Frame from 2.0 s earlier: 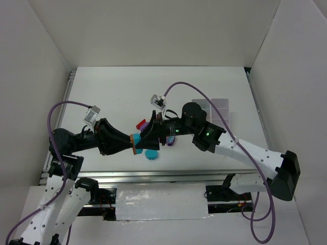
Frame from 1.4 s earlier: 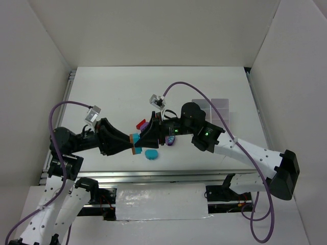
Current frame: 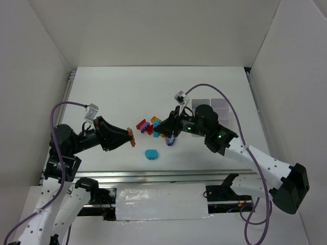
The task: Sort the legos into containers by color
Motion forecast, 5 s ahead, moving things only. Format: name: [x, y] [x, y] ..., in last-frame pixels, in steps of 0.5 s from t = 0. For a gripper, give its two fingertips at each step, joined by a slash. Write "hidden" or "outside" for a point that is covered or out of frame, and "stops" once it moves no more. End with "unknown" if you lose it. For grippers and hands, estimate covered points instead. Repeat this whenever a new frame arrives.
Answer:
teal rectangular brick: [157, 129] hidden hidden hidden [199, 127] [199, 127] [199, 127] hidden hidden hidden [199, 127]
brown flat lego plate: [131, 137] [120, 133] [120, 135] [121, 135] [122, 135] [122, 135] [131, 136] [132, 139] [132, 139] [155, 130] [194, 115]
robot's left gripper: [130, 133]/[132, 136] [117, 130]/[122, 131] [117, 132]/[122, 133] [119, 132]/[123, 134] [119, 132]/[123, 134] [119, 132]/[124, 134] [130, 132]/[132, 134] [132, 135]/[132, 138] [131, 136]/[131, 139] [95, 122]/[110, 119] [90, 131]/[107, 128]
robot's right gripper: [154, 128]/[157, 125] [201, 110]/[206, 113] [204, 116]/[210, 119] [203, 117]/[208, 119] [200, 116]/[209, 120] [196, 116]/[206, 120] [154, 147]/[157, 138] [131, 153]/[131, 144] [129, 147]/[129, 143] [157, 120]/[160, 121] [192, 114]/[194, 118]

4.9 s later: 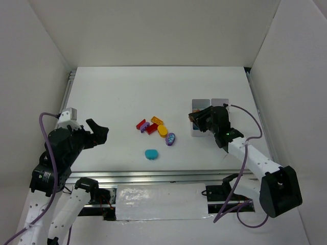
brown flat lego plate: [194, 115] [197, 113] [197, 115] [197, 116] hidden [201, 117] [201, 117] [201, 117] [201, 117] hidden [201, 117]
teal rounded brick: [151, 154] [151, 154] [151, 154] [151, 154] [151, 154] [151, 154] [151, 154] [152, 154] hidden [185, 120] [196, 124]
robot's right gripper: [190, 115]/[192, 119] [195, 111]/[196, 116] [195, 113]/[196, 118] [195, 112]/[197, 119] [190, 110]/[194, 118] [141, 136]/[157, 131] [146, 153]/[155, 140] [148, 159]/[154, 147] [149, 155]/[154, 148] [173, 113]/[182, 115] [198, 118]/[203, 125]

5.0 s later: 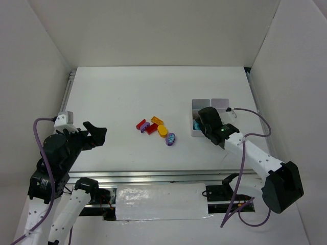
robot's right gripper: [199, 119]/[204, 126] [203, 119]/[206, 127] [203, 120]/[206, 128] [203, 118]/[205, 126] [203, 119]/[205, 127] [202, 116]/[205, 127] [203, 120]/[204, 125] [205, 119]/[207, 125] [201, 117]/[203, 121] [197, 117]/[199, 121] [202, 117]/[204, 121]

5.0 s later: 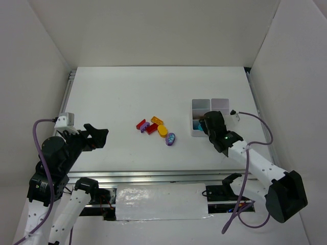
teal rounded brick: [202, 126] [203, 126] [204, 126] [204, 126] [204, 126] [203, 124] [200, 121] [201, 118] [202, 120] stops
robot's right gripper: [202, 117]/[204, 121] [202, 106]/[210, 117] [204, 117]/[212, 125] [204, 121]/[210, 127] [205, 121]/[210, 126] [206, 121]/[209, 126] [201, 119]/[204, 123] [201, 116]/[205, 119] [202, 119]/[206, 122] stops

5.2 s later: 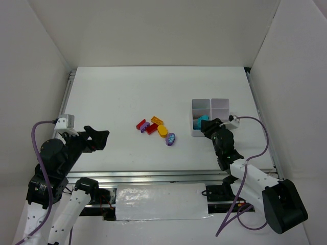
robot's right gripper: [203, 120]/[208, 123] [203, 122]/[208, 125] [201, 121]/[210, 126] [200, 117]/[208, 122] [180, 116]/[195, 122] [169, 133]/[182, 135] [164, 140]/[177, 141] [167, 140]/[174, 141] [167, 140]/[174, 141] [172, 128]/[179, 129] [206, 99]/[212, 105]

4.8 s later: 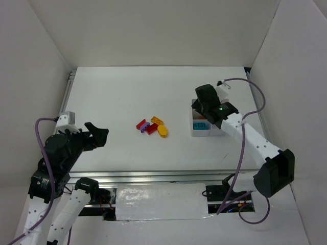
robot's right gripper: [196, 104]/[202, 109] [214, 102]/[218, 108] [218, 100]/[221, 107] [218, 100]/[221, 107] [218, 101]/[220, 108] [218, 100]/[221, 110] [218, 99]/[222, 109] [220, 101]/[222, 107] [221, 96]/[227, 107] [218, 101]/[224, 109] [220, 100]/[229, 110]

